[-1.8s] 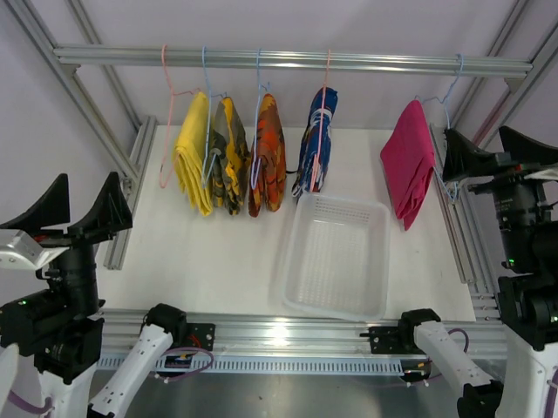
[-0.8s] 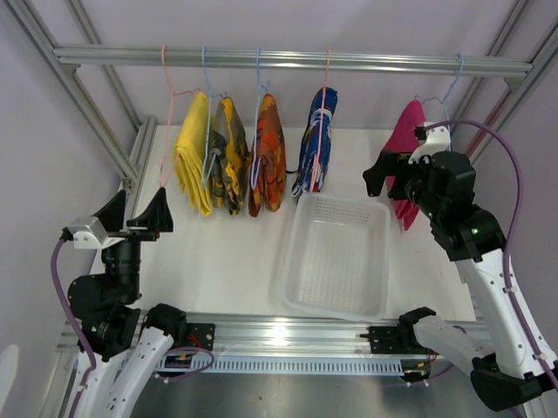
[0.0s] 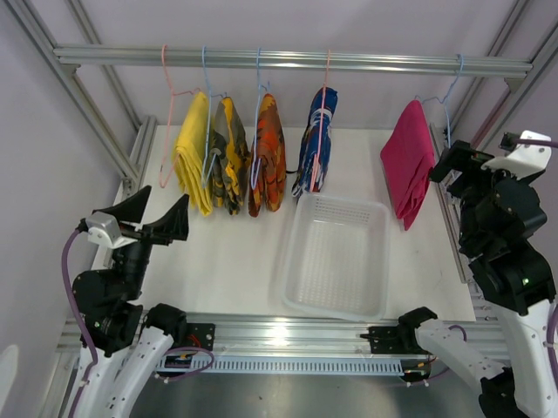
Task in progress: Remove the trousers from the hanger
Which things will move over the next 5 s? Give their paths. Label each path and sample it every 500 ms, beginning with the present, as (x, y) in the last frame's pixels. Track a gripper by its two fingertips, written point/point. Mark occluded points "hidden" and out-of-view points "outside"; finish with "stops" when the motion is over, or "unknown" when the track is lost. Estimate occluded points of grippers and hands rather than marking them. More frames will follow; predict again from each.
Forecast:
pink trousers: (408, 162) (408, 162) (408, 162) (408, 162) (407, 162) (407, 163) (407, 167) (397, 172) (401, 168) (417, 163) (403, 169)
light blue wire hanger: (439, 132) (439, 132) (439, 132) (437, 132) (436, 131) (436, 131) (436, 131) (429, 133) (434, 128) (449, 122) (440, 130)
left gripper: (149, 185)/(187, 194) (155, 185)/(193, 193) (161, 185)/(198, 192) (162, 185)/(199, 192) (162, 184)/(199, 192) (164, 184)/(200, 192) (165, 184)/(202, 194) (167, 185)/(203, 194) (169, 185)/(205, 194) (180, 184)/(214, 196) (195, 186)/(226, 204)
right gripper: (431, 175)/(450, 188) (432, 147)/(452, 164) (433, 118)/(455, 140) (420, 127)/(434, 139) (419, 131)/(425, 137) (418, 132)/(422, 136) (418, 133)/(421, 137) (415, 134)/(418, 137) (420, 130)/(424, 133) (431, 125)/(434, 129) (426, 133)/(430, 137)

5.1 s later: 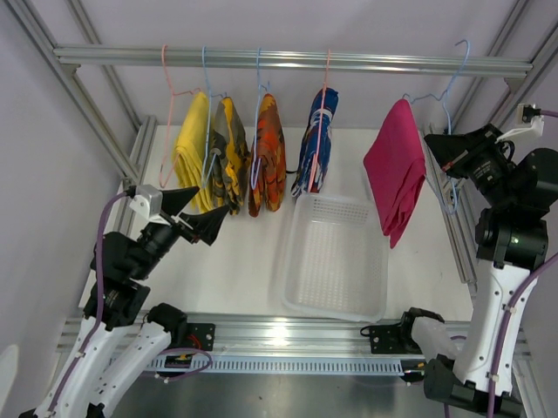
pink trousers: (396, 171) (387, 184) (382, 186) (376, 185) (377, 192) (378, 197) (376, 203) (372, 206) stops
light blue wire hanger: (436, 132) (427, 151) (414, 142) (409, 140) (409, 150) (410, 156) (409, 163) (407, 169) stops
left gripper: (199, 187)/(229, 206) (228, 196)/(254, 219) (254, 202)/(286, 225) (299, 207)/(333, 232) (335, 201)/(374, 233) (357, 202)/(397, 233) (365, 197)/(400, 228) (360, 196)/(391, 226) (352, 200)/(389, 235) (356, 203)/(386, 234) (367, 215)/(381, 228)
right gripper: (424, 137)/(427, 140) (415, 157)/(419, 161) (398, 148)/(402, 151) (394, 147)/(397, 151) (392, 155)/(396, 159) (392, 163)/(396, 166) (393, 170)/(397, 174) (392, 174)/(396, 178) (392, 174)/(396, 178) (392, 175)/(395, 178) (389, 178)/(392, 182)

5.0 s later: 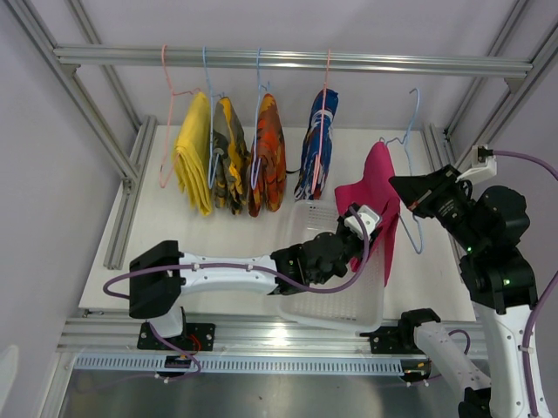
pink trousers: (371, 207) (373, 209) (372, 211) (372, 211) (371, 212) (372, 214) (368, 215) (363, 217) (359, 220) (353, 215) (321, 217)
light blue wire hanger: (404, 172) (405, 178) (403, 180) (402, 182) (402, 184) (402, 191) (397, 196) (392, 196) (386, 203) (381, 209) (380, 214)
left gripper: (367, 215)/(381, 228) (379, 218)/(388, 227) (383, 215)/(392, 224) (385, 213)/(394, 221) (387, 210)/(395, 218) (389, 213)/(397, 221) (384, 206)/(392, 214) (380, 204)/(388, 212) (362, 198)/(370, 206) (344, 191)/(352, 199) (306, 183)/(312, 191)
right gripper: (389, 179)/(392, 182) (387, 187)/(391, 190) (385, 188)/(389, 191) (385, 190)/(388, 194) (385, 192)/(388, 196) (382, 200)/(385, 203) (380, 206)/(383, 209) (376, 207)/(380, 211) (374, 210)/(377, 213) (371, 214)/(375, 217) (373, 221)/(376, 225)

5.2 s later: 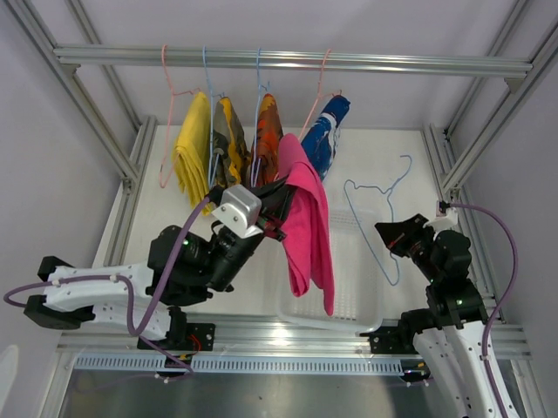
pink trousers: (305, 219) (279, 238) (290, 267) (313, 277) (337, 282) (354, 285) (358, 284) (362, 283) (361, 282) stops
light blue wire hanger: (380, 216) (390, 218) (393, 219) (401, 219) (410, 219) (417, 219) (421, 220) (424, 221) (427, 191) (431, 159) (435, 127)
white plastic basket: (330, 266) (330, 266) (330, 266) (331, 266) (331, 266) (334, 266) (340, 266) (345, 266) stops
left gripper: (289, 180)/(295, 188) (265, 212)/(270, 220) (284, 234)/(290, 241) (309, 232)/(324, 246) (332, 223)/(360, 248) (347, 220)/(382, 249) (346, 228)/(379, 251) (345, 235)/(376, 253) (302, 217)/(335, 235) (255, 198)/(293, 216) (209, 179)/(250, 197)
right gripper: (375, 225)/(378, 228) (383, 226)/(386, 229) (385, 227)/(387, 230) (392, 228)/(394, 232) (401, 229)/(403, 233) (408, 230)/(410, 234) (411, 232)/(414, 235) (414, 233)/(417, 237) (417, 203)/(420, 206) (420, 170)/(423, 173) (424, 137)/(426, 141)

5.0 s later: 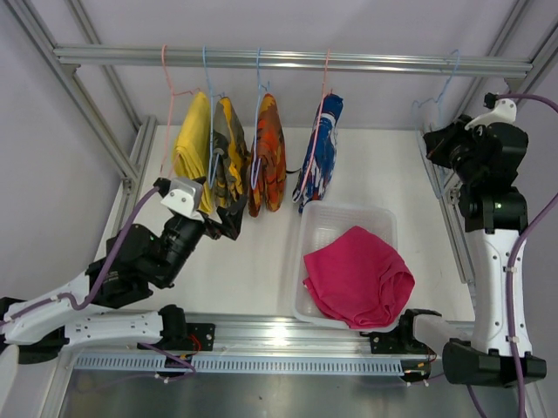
blue patterned trousers: (318, 153) (318, 153) (318, 153) (318, 153) (318, 153) (318, 153) (318, 153) (318, 153) (312, 153) (298, 152) (304, 158)
left gripper: (206, 178)/(247, 196) (209, 184)/(248, 204) (212, 188)/(250, 210) (210, 188)/(248, 210) (202, 186)/(242, 207) (197, 185)/(237, 204) (198, 184)/(239, 203) (199, 184)/(240, 203) stops
right gripper: (424, 135)/(426, 138) (422, 132)/(424, 135) (416, 134)/(423, 142) (411, 148)/(427, 167) (418, 154)/(436, 184) (405, 145)/(429, 180) (336, 140)/(366, 161) (309, 136)/(332, 154) (304, 133)/(317, 144) (308, 132)/(312, 136) (314, 129)/(318, 132)

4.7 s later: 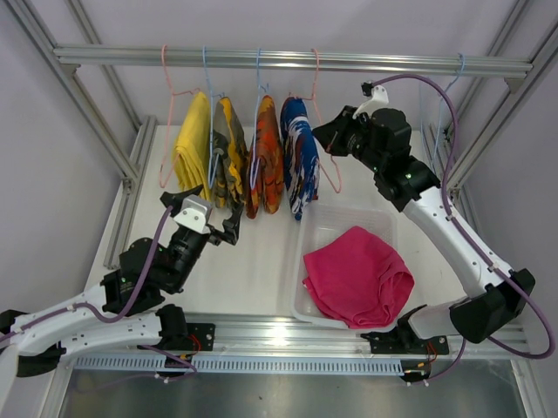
blue patterned trousers: (300, 157) (307, 158) (308, 147) (309, 150) (304, 143) (295, 136) (300, 136) (316, 138) (332, 160) (359, 181) (353, 191)
pink wire hanger: (316, 124) (322, 122) (327, 107) (329, 111) (318, 107) (306, 104) (312, 102) (336, 101) (363, 132) (368, 165) (362, 185)
left gripper: (203, 185)/(243, 204) (203, 185)/(243, 204) (203, 185)/(243, 204) (206, 185)/(245, 205) (207, 186)/(246, 205) (208, 186)/(247, 206) (209, 186)/(249, 206) (211, 186)/(250, 206) (213, 188)/(252, 209) (226, 194)/(263, 214) (245, 203)/(284, 225)
right gripper: (311, 131)/(315, 134) (317, 127)/(321, 131) (323, 113)/(327, 116) (324, 117)/(328, 120) (314, 115)/(317, 118) (303, 111)/(307, 114) (310, 109)/(313, 113) (332, 110)/(335, 113) (361, 142)/(364, 146) (359, 170)/(363, 173) (352, 192)/(356, 195)

